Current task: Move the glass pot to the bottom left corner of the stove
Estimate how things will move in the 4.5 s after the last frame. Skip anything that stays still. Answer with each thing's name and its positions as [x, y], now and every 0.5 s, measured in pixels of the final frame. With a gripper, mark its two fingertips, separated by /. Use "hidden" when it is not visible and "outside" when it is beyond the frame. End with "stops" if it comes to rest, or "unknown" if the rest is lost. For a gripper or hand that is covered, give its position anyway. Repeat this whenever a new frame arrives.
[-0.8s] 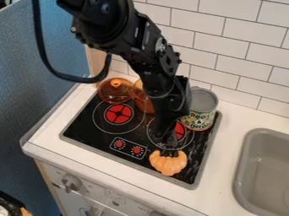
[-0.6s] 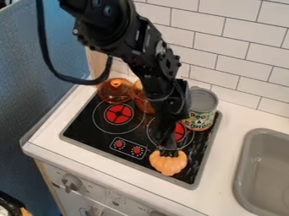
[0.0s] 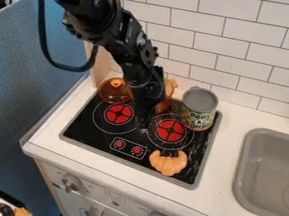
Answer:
amber glass pot: [153, 96] [153, 96] [153, 96] [153, 96] [151, 96] [148, 91] [118, 83] [82, 117] [78, 128] [82, 121]
black robot gripper: [144, 131]/[152, 117] [150, 111]/[157, 95] [153, 111]/[158, 94] [154, 116]/[158, 101] [154, 117]/[156, 108] [153, 115]/[154, 109] [122, 109]/[124, 103] [90, 144]/[92, 138] [85, 157]/[87, 152] [89, 149]/[91, 142]

